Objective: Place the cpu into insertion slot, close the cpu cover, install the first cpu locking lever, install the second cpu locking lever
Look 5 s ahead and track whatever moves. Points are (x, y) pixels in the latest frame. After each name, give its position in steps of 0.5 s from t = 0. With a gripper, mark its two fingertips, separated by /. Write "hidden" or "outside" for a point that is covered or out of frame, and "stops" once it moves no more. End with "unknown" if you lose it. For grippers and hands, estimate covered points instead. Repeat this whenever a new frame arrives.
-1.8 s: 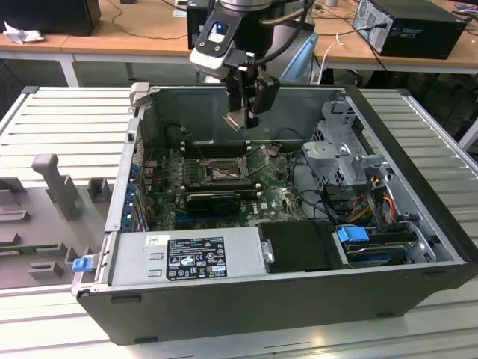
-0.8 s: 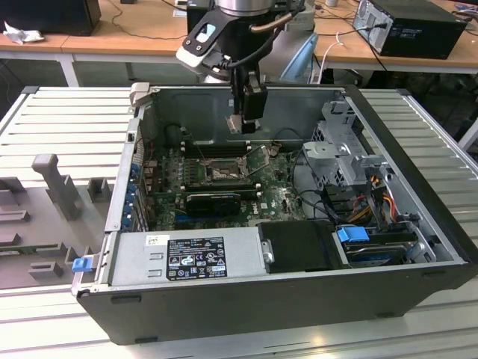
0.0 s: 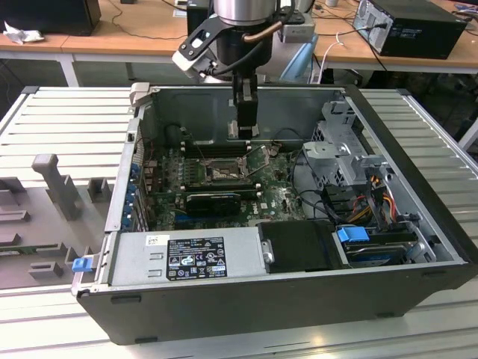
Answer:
silver square CPU chip: (243, 129) (243, 135) (242, 141) (241, 145) (240, 147) (239, 148) (238, 150) (235, 153) (231, 153) stops
gripper: (245, 148)/(243, 132) (244, 155)/(242, 139) (243, 162)/(242, 145) (243, 163)/(242, 146) (243, 165)/(242, 148) (242, 168)/(240, 151) (241, 170)/(238, 154) (236, 171)/(233, 155) (232, 171)/(229, 155) stops

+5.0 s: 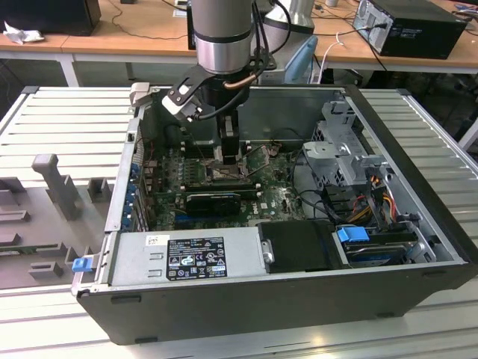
silver square CPU chip: (228, 154) (227, 156) (228, 156) (227, 157) (226, 159) (226, 161) (225, 164) (225, 166) stops
gripper: (229, 173)/(227, 157) (229, 174)/(227, 158) (230, 175)/(227, 159) (229, 177)/(227, 161) (228, 177)/(226, 161) (227, 180)/(225, 164) (227, 182)/(224, 167) (226, 183)/(224, 168) stops

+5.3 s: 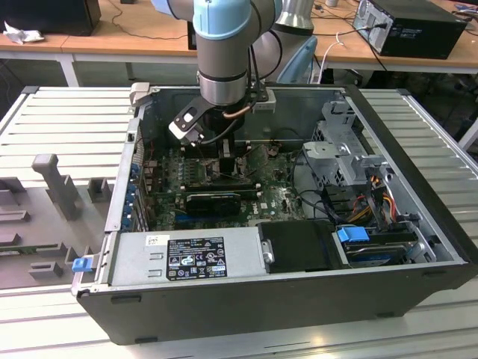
gripper: (226, 187)/(224, 171) (226, 187)/(224, 171) (227, 186)/(224, 167) (226, 182)/(225, 170) (226, 178)/(225, 173) (225, 175)/(225, 174) (225, 173)/(225, 173) stops

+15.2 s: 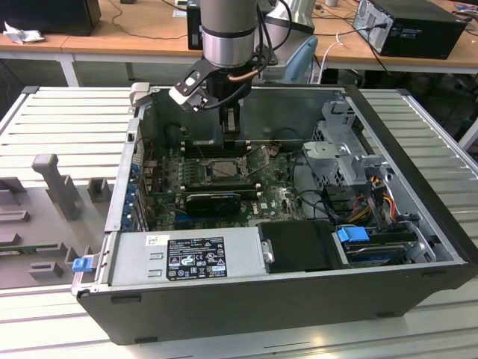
gripper: (229, 156)/(229, 156) (229, 156)/(229, 156) (229, 155)/(229, 155) (229, 154)/(229, 154) (229, 154)/(229, 154) (232, 154)/(232, 154) (235, 154)/(235, 154) (236, 154)/(236, 154) (237, 154)/(237, 153) (239, 154)/(239, 153) (241, 154)/(240, 153)

